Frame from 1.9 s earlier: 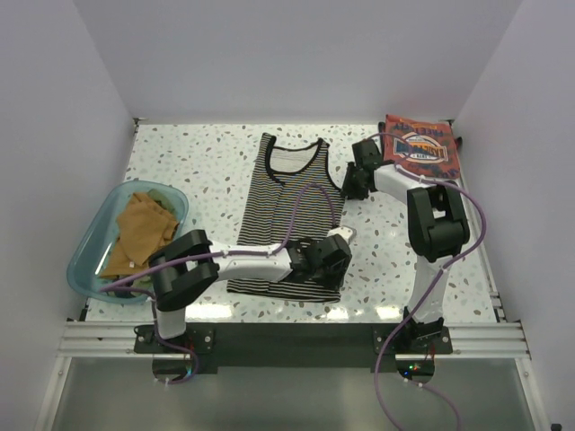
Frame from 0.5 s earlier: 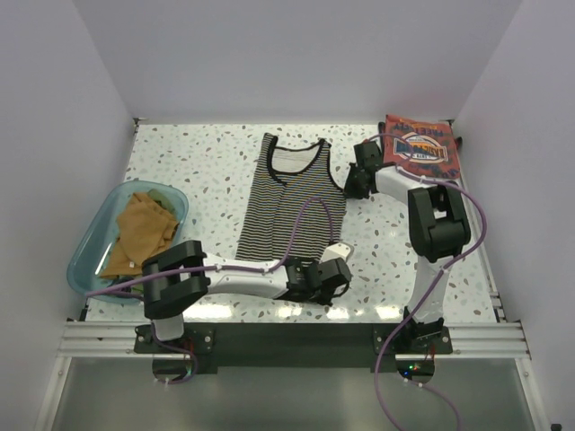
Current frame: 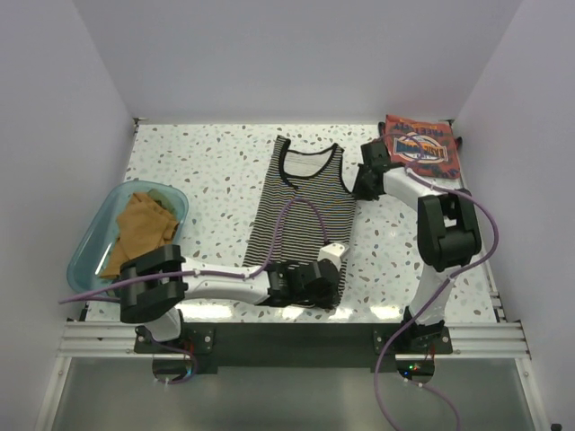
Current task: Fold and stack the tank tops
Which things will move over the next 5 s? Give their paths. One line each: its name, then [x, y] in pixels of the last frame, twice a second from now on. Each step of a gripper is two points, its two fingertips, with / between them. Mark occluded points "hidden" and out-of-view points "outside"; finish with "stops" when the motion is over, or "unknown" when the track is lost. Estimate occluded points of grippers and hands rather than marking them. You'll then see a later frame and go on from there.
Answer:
black-and-white striped tank top: [302, 228] [297, 225] [291, 224] [288, 224] [286, 224] [285, 224] [285, 223] [285, 220] [285, 217] stops
robot's left gripper: [339, 298]/[339, 298] [315, 292]/[315, 292] [289, 292]/[289, 292] [277, 291]/[277, 291] [271, 292]/[271, 292] [268, 291]/[268, 291] [259, 293]/[267, 293] [266, 276]/[276, 275] [276, 272]/[278, 272] [276, 278]/[276, 278] [282, 280]/[282, 280]
robot's right gripper: [357, 197]/[357, 197] [342, 190]/[342, 190] [311, 187]/[311, 187] [303, 187]/[303, 187] [300, 187]/[300, 187] [297, 188]/[297, 188] [294, 184]/[296, 184] [287, 181]/[299, 183] [284, 171]/[297, 173] [279, 178]/[292, 180] [275, 163]/[288, 166]

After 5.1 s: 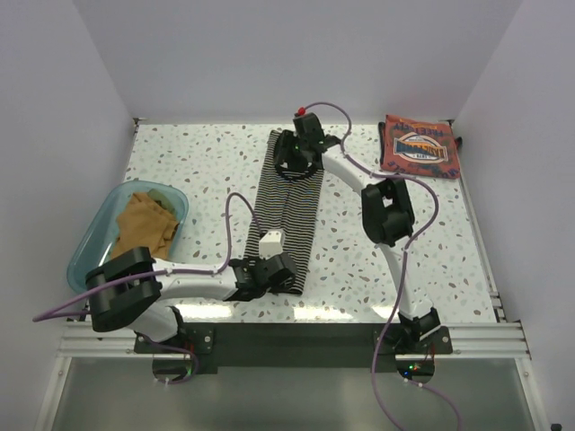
black-and-white striped tank top: [287, 215] [291, 224] [291, 224] [292, 224] [292, 224] [292, 224] [292, 224] [292, 224] [292, 224] [296, 232] [296, 233]
robot's left gripper: [283, 280]/[283, 280] [296, 291]/[296, 291] [287, 279]/[287, 279] [282, 290]/[282, 290] [282, 287]/[282, 287] [254, 290]/[269, 288] [247, 300]/[260, 297] [253, 301]/[261, 298] [257, 301]/[257, 301] [258, 307]/[258, 307] [258, 311]/[258, 311]
robot's right gripper: [275, 162]/[288, 165] [297, 171]/[310, 173] [300, 248]/[307, 248] [308, 281]/[313, 280] [311, 279]/[323, 278] [318, 290]/[334, 292] [317, 295]/[331, 301] [314, 298]/[322, 302] [319, 302]/[320, 302] [330, 308]/[330, 308] [328, 309]/[328, 309]

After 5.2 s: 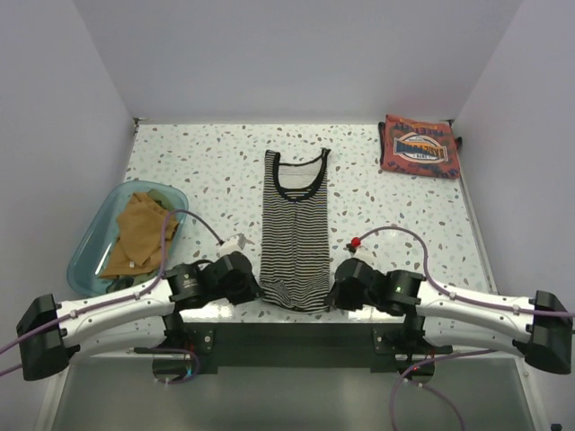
black-and-white striped tank top: [296, 232] [295, 205] [295, 193] [296, 183] [296, 181] [296, 181] [292, 197] [292, 221] [292, 228] stops
robot's left gripper: [262, 294]/[262, 294] [261, 241]/[261, 241] [268, 188]/[268, 188] [271, 174]/[271, 174] [261, 165]/[272, 159] [274, 179]/[274, 179] [267, 223]/[267, 223] [275, 262]/[275, 262] [249, 267]/[261, 264] [243, 269]/[257, 267] [243, 268]/[254, 265]
robot's right gripper: [326, 301]/[326, 301] [321, 246]/[321, 247] [316, 197]/[316, 198] [319, 186]/[319, 186] [319, 172]/[329, 180] [300, 192]/[311, 195] [295, 216]/[308, 215] [311, 247]/[326, 244] [324, 252]/[341, 253] [325, 271]/[339, 276] [315, 274]/[327, 280]

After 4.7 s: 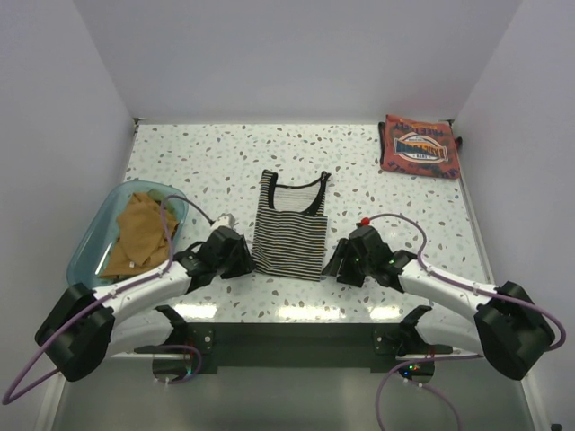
black-and-white striped tank top: [292, 228] [292, 228] [291, 227] [291, 228] [290, 232] [289, 236] [289, 239] [291, 244] [293, 227] [293, 189] [296, 210]
robot's left gripper: [241, 268]/[255, 265] [244, 270]/[254, 266] [246, 267]/[259, 261] [251, 266]/[252, 266] [250, 272]/[250, 272] [252, 279]/[252, 279] [253, 284]/[253, 284] [252, 291]/[253, 291] [262, 249]/[262, 249] [268, 184]/[269, 184] [262, 249]/[263, 249]
robot's right gripper: [322, 273]/[336, 279] [310, 274]/[320, 280] [311, 278]/[315, 280] [317, 280]/[318, 281] [319, 280]/[329, 284] [307, 288]/[316, 292] [316, 291]/[316, 291] [315, 300]/[316, 300] [320, 267]/[320, 267] [321, 197]/[321, 197] [319, 264]/[319, 264]

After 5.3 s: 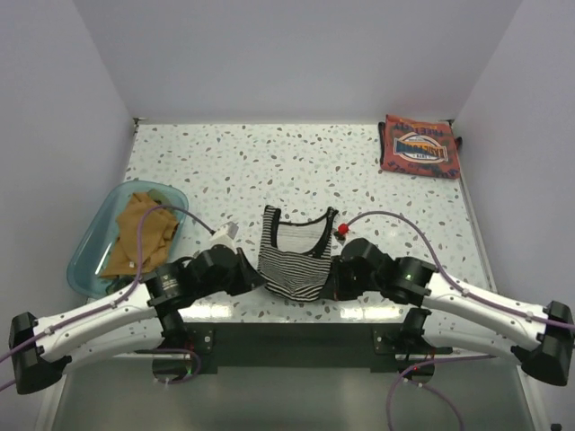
black-and-white striped tank top: [296, 254] [291, 238] [291, 225] [294, 220] [295, 220] [296, 222] [298, 223] [299, 224] [304, 220] [321, 192] [356, 156]
robot's left gripper: [265, 279]/[265, 279] [264, 218]/[264, 218] [261, 195]/[270, 189] [268, 188]/[268, 188] [265, 228]/[265, 228] [268, 232]/[268, 232] [269, 232]/[269, 232] [272, 232]/[272, 232] [272, 231]/[278, 229] [259, 199]/[268, 196] [254, 205]/[263, 202]
robot's right gripper: [321, 294]/[321, 294] [322, 240]/[322, 240] [319, 199]/[330, 203] [307, 205]/[318, 207] [313, 205]/[323, 208] [315, 201]/[332, 206] [319, 222]/[341, 226] [311, 220]/[326, 224] [321, 227]/[321, 227] [338, 187]/[338, 187] [377, 135]/[377, 135]

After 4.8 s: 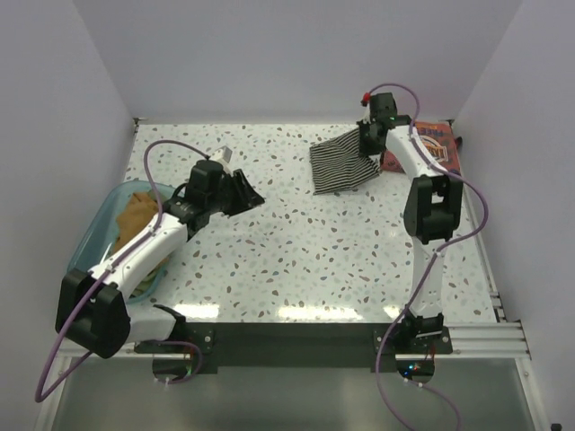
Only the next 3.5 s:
black-and-white striped tank top: [343, 162] [375, 148] [400, 137] [404, 139] [406, 144] stops
robot's left gripper: [253, 204]/[263, 200] [255, 212]/[264, 209] [256, 216]/[265, 214] [257, 217]/[266, 215] [258, 218]/[267, 215] [259, 218]/[268, 216] [259, 213]/[267, 211] [249, 226]/[258, 225]
robot's right gripper: [362, 154]/[362, 154] [396, 129]/[396, 129] [417, 128]/[417, 129] [428, 136]/[428, 136] [420, 143]/[438, 148] [419, 144]/[440, 154] [378, 163]/[401, 171] [323, 220]/[352, 218]

